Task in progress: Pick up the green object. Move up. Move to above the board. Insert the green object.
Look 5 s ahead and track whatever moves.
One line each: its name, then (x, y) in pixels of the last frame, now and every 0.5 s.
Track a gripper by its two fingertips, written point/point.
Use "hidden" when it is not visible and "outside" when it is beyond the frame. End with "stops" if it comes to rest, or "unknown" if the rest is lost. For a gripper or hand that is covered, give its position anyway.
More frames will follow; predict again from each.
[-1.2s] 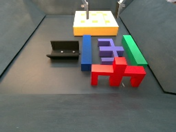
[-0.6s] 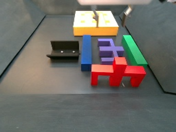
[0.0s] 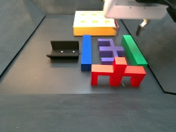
green bar: (134, 51) (134, 51) (134, 51) (134, 51) (134, 51) (134, 51) (134, 51) (135, 51) (134, 50) (135, 46) (136, 42)
gripper: (116, 35)/(136, 35) (120, 41)/(140, 40) (122, 46)/(141, 44) (127, 48)/(146, 46) (125, 50)/(143, 49) (124, 50)/(143, 49) (125, 51)/(143, 49) (130, 50)/(138, 49) (128, 49)/(136, 48) (127, 49)/(135, 48) (126, 48)/(135, 47)

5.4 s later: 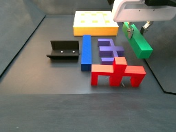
green bar: (136, 38) (160, 8) hidden hidden hidden hidden (100, 1) (101, 5) (102, 11) (103, 15) (103, 15)
gripper: (129, 37)/(139, 36) outside outside outside outside outside outside (97, 0)/(104, 0) (98, 10)/(104, 10) (98, 13)/(105, 13) (98, 14)/(105, 13)

